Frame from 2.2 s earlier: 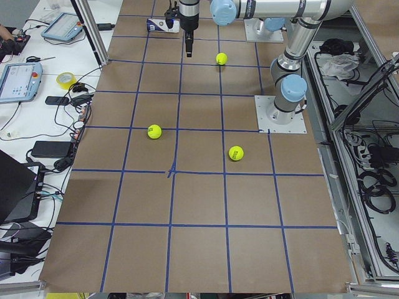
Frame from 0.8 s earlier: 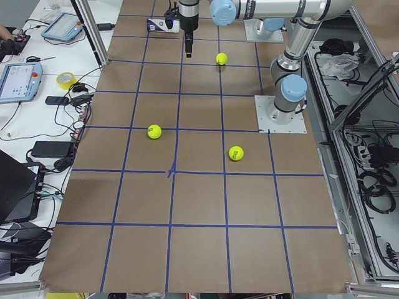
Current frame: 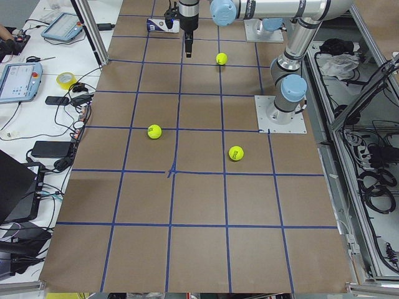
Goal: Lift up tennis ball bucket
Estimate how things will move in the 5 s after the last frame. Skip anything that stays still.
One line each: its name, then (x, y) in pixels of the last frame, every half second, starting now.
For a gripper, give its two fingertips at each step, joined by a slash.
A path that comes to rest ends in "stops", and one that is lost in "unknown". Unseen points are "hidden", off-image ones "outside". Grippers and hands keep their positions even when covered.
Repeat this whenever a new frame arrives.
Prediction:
white and blue tennis ball can: (163, 26) (163, 26) (163, 26) (163, 26) (163, 26) (163, 26) (163, 26) (163, 26) (163, 27) (165, 33) (168, 39)
robot's right gripper: outside outside (163, 19)/(165, 11) (162, 27)/(164, 19) (163, 32)/(165, 25) (165, 34)/(166, 27) (165, 35)/(167, 29) (165, 34)/(166, 28) (165, 34)/(166, 28) (165, 35)/(164, 28) (174, 45)/(168, 40)

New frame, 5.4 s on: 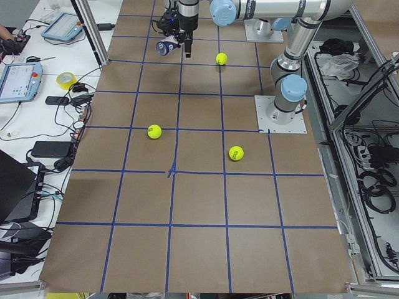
white and blue tennis ball can: (170, 44) (173, 51) (176, 58) (176, 64) (176, 69) stops
robot's left gripper: (188, 58)/(189, 46) (188, 59)/(188, 46) (186, 62)/(187, 49) (186, 66)/(186, 52) (186, 66)/(187, 53) (187, 66)/(187, 53) (187, 67)/(187, 53) (187, 67)/(187, 54) (188, 67)/(188, 53) (186, 71)/(186, 55) (181, 78)/(181, 62)
robot's right gripper: (179, 50)/(170, 45) (185, 54)/(174, 52) (183, 61)/(171, 59) (184, 64)/(172, 63) (183, 68)/(171, 67) (182, 71)/(170, 70) (183, 72)/(170, 71) (183, 68)/(168, 66) (179, 48)/(165, 45) (183, 20)/(170, 16) outside

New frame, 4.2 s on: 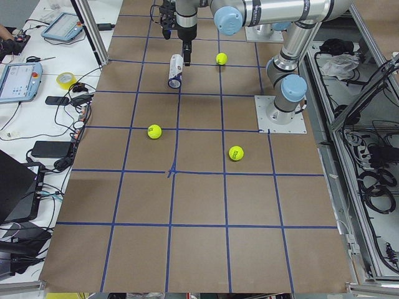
white and blue tennis ball can: (176, 71) (176, 71) (176, 71) (176, 71) (176, 71) (176, 71) (176, 71) (175, 70) (171, 68) (166, 67) (162, 66)
robot's left gripper: (187, 67)/(187, 52) (185, 75)/(185, 59) (179, 79)/(179, 63) (174, 82)/(175, 66) (174, 84)/(175, 68) (176, 81)/(177, 66) (177, 83)/(178, 68) (176, 78)/(176, 71) (170, 71)/(170, 69) (165, 59)/(165, 59) (160, 53)/(160, 53)
robot's right gripper: (180, 39)/(165, 36) (186, 11)/(173, 7) outside outside outside stops

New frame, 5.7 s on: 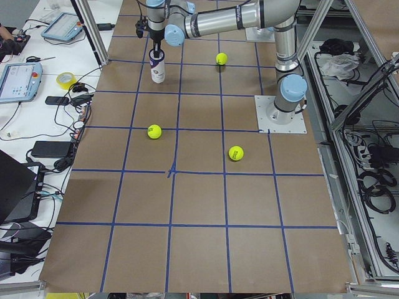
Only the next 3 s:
robot's left gripper: (158, 56)/(158, 56) (160, 58)/(160, 58) (162, 59)/(162, 53) (162, 54)/(163, 42) (166, 42)/(168, 29) (172, 50)/(175, 38) (182, 55)/(183, 42)

